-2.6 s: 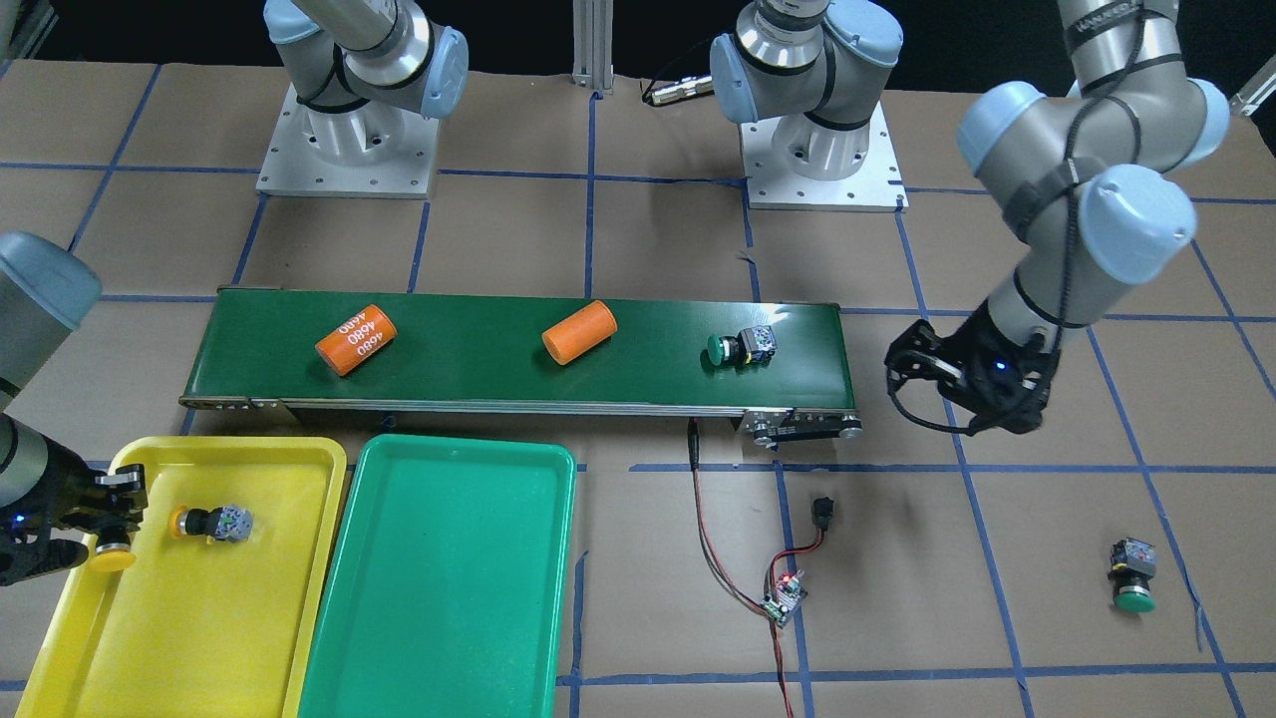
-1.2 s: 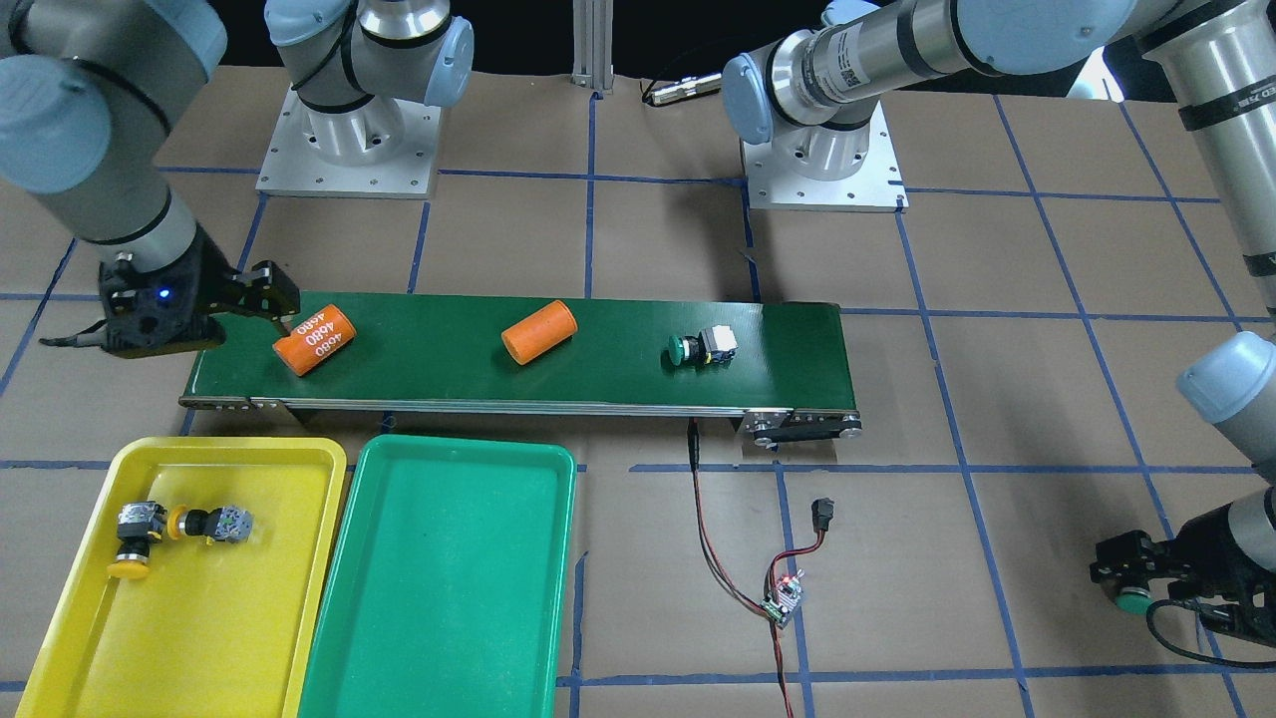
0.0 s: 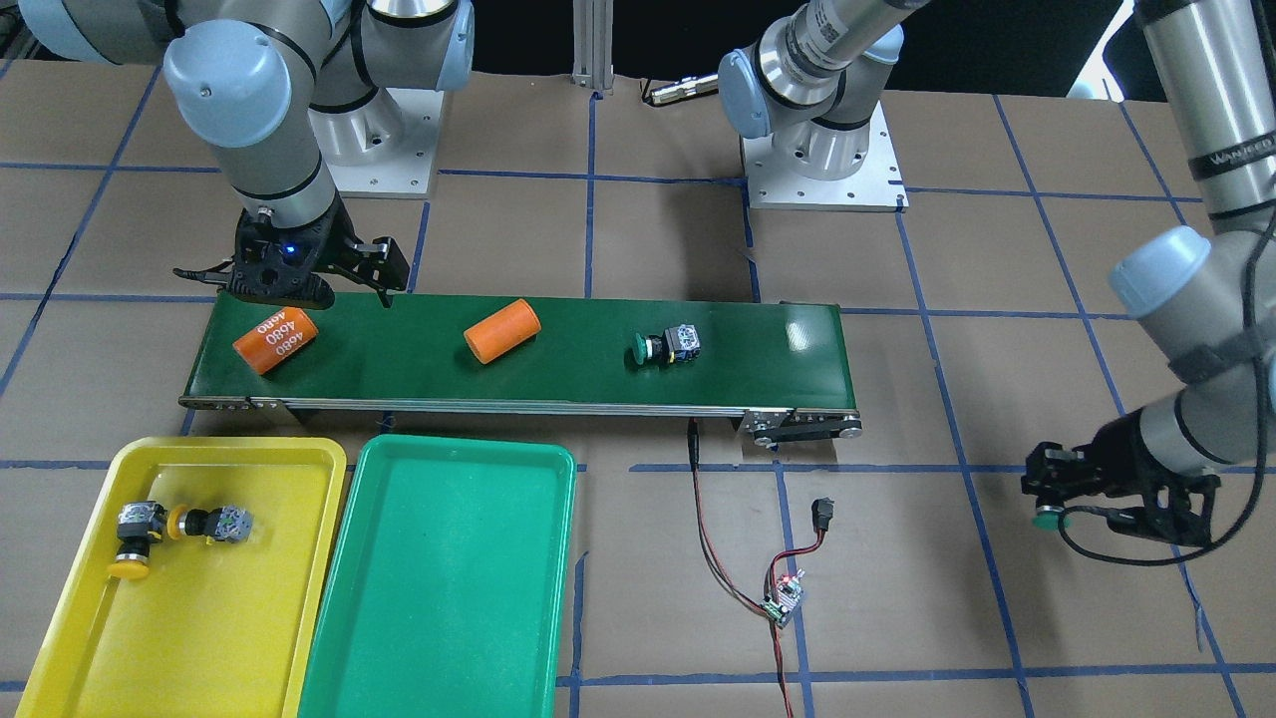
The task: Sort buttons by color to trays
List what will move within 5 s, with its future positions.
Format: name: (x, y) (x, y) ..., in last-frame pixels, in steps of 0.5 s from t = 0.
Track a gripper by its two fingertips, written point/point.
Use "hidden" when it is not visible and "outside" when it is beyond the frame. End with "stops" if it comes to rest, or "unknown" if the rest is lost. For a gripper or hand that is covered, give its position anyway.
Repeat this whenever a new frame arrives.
orange cylinder with white print: (275, 341) (261, 342) (246, 343) (237, 346) (230, 349) (223, 352) (216, 355) (209, 358) (195, 361) (149, 367) (92, 375)
plain orange cylinder: (502, 329) (488, 329) (474, 329) (461, 329) (448, 329) (436, 329) (422, 328) (409, 327) (398, 327) (385, 327) (373, 327)
green push button: (666, 345) (652, 345) (639, 345) (626, 345) (614, 345) (601, 345) (588, 345) (574, 345) (562, 344) (549, 343) (536, 343)
green push button: (1049, 495) (899, 426) (748, 357) (707, 344) (694, 344) (681, 345) (668, 345) (654, 345) (641, 345) (629, 345) (616, 345)
robot's left gripper: (1050, 496)/(1019, 489) (845, 380)/(812, 377) (735, 339)/(704, 338) (766, 348)/(704, 346) (890, 314)/(809, 315) (904, 231)/(816, 226) (911, 227)/(820, 219) (918, 243)/(824, 223) (925, 242)/(830, 221) stops
robot's right gripper: (388, 302)/(310, 294) (390, 311)/(313, 304) (398, 311)/(321, 305) (398, 308)/(320, 307) (395, 296)/(318, 319) (386, 279)/(323, 327) (373, 272)/(337, 335) (370, 273)/(357, 338) stops

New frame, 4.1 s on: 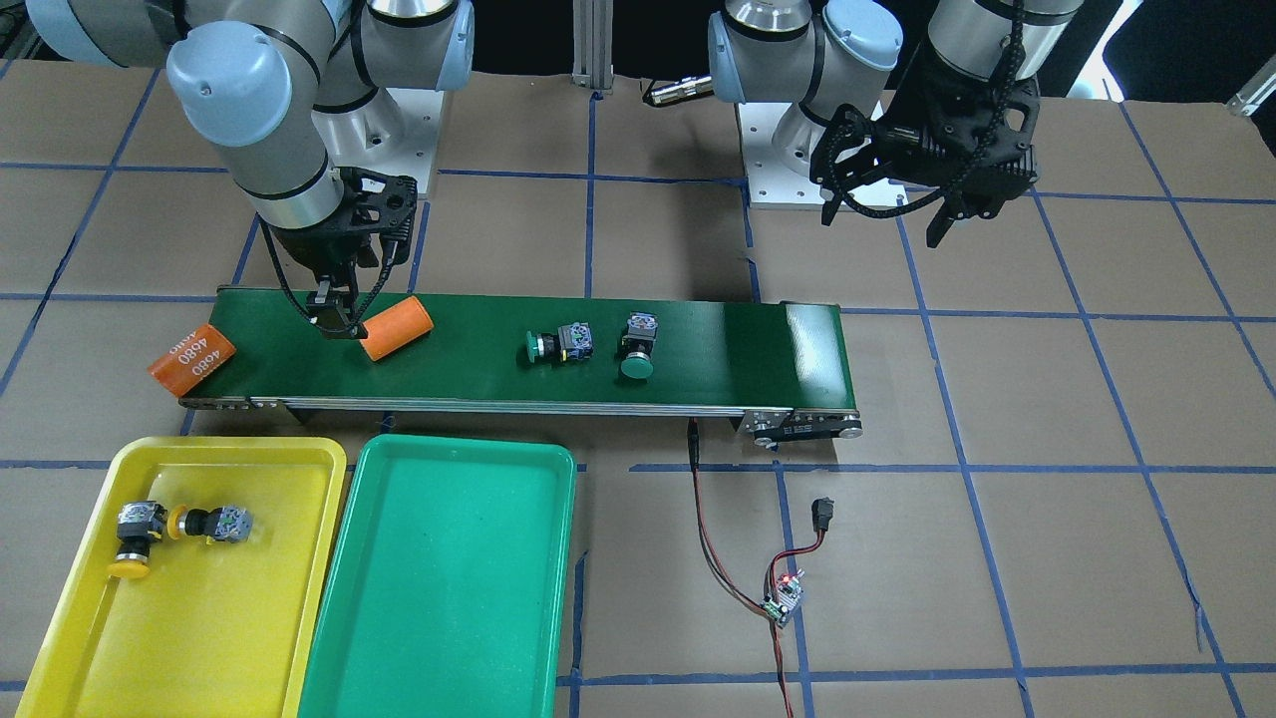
orange cylinder with white print: (191, 361) (134, 369) (77, 377) hidden hidden hidden hidden hidden hidden hidden hidden
plain orange cylinder: (395, 327) (382, 327) (369, 327) (354, 327) (339, 327) (324, 327) (310, 327) (295, 326) (279, 325) (266, 324) (252, 323)
green push button: (558, 343) (546, 343) (533, 343) (521, 343) (508, 343) (495, 342) (481, 341) (467, 341) (452, 341) (438, 340) (424, 339)
green push button: (638, 345) (625, 345) (613, 345) (600, 345) (588, 345) (575, 344) (562, 344) (549, 343) (534, 343) (519, 342) (503, 341)

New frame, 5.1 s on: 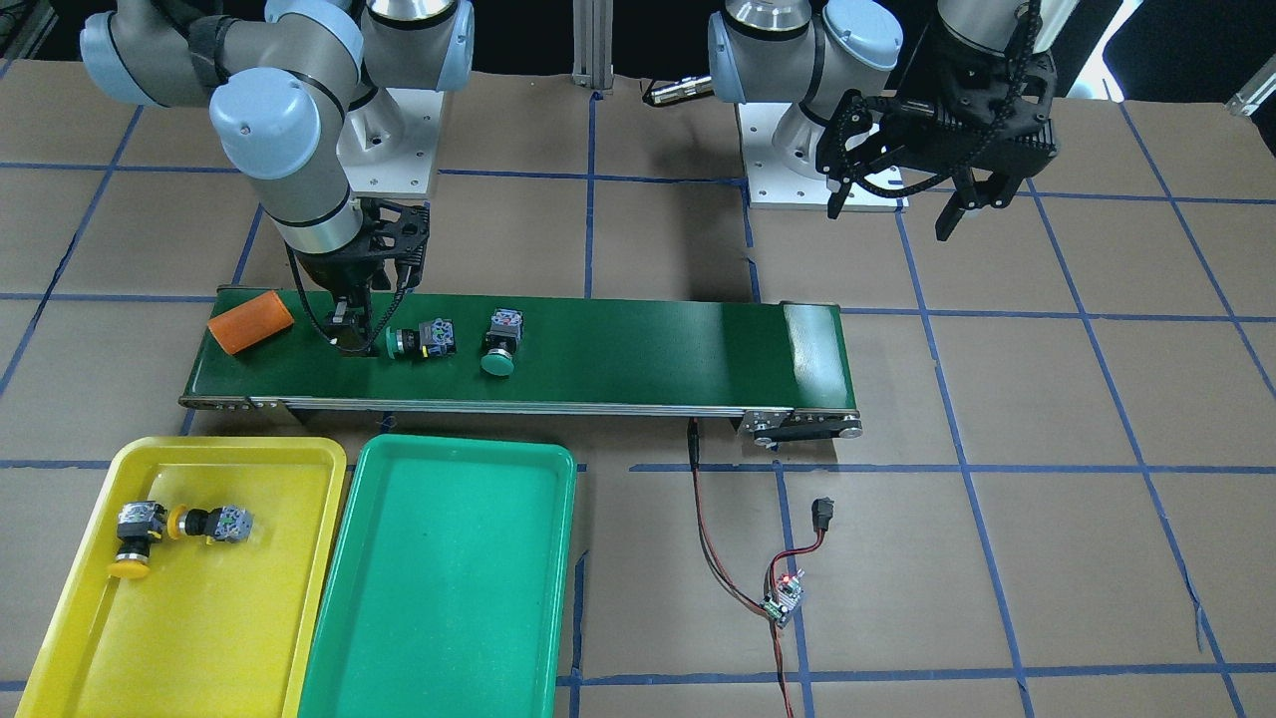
plain orange cylinder: (249, 323) (234, 322) (219, 320) (195, 323) (146, 337) (97, 352) (55, 368) (21, 387) (4, 397) stops
green push button: (421, 339) (411, 340) (400, 340) (393, 355) (395, 411) (396, 468) (399, 498) stops
green push button: (500, 341) (486, 341) (471, 341) (457, 341) (441, 340) (425, 339) (410, 339) (395, 339) (380, 339) (364, 339) (350, 339)
robot's right gripper: (385, 292)/(374, 353) (386, 305)/(375, 366) (385, 324)/(379, 358) (383, 334)/(379, 355) (365, 394)/(355, 417) (371, 469)/(361, 495) (384, 454)/(365, 510) (363, 437)/(330, 512) (322, 430)/(264, 500) (324, 402)/(241, 445) (341, 354)/(258, 371)

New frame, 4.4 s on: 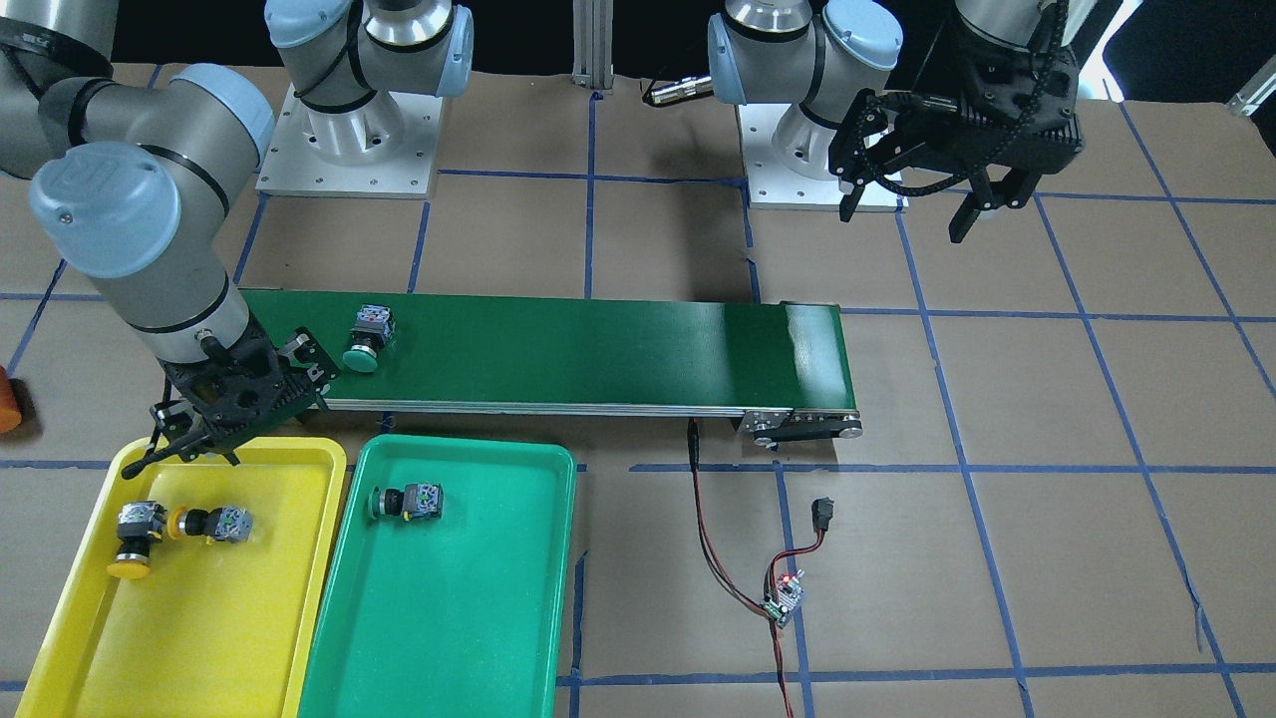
green push button: (367, 339) (352, 339) (338, 339) (323, 339) (319, 345) (316, 350) (312, 373) (314, 460) (356, 560) (379, 614) (379, 614)
robot's right gripper: (321, 410)/(239, 459) (338, 361)/(254, 381) (349, 330)/(273, 336) (355, 324)/(283, 322) (349, 326)/(295, 323) (340, 329)/(310, 326) (346, 362)/(317, 358) (344, 444)/(311, 443) (390, 546)/(344, 548) (436, 562)/(344, 569) (409, 477)/(311, 481)

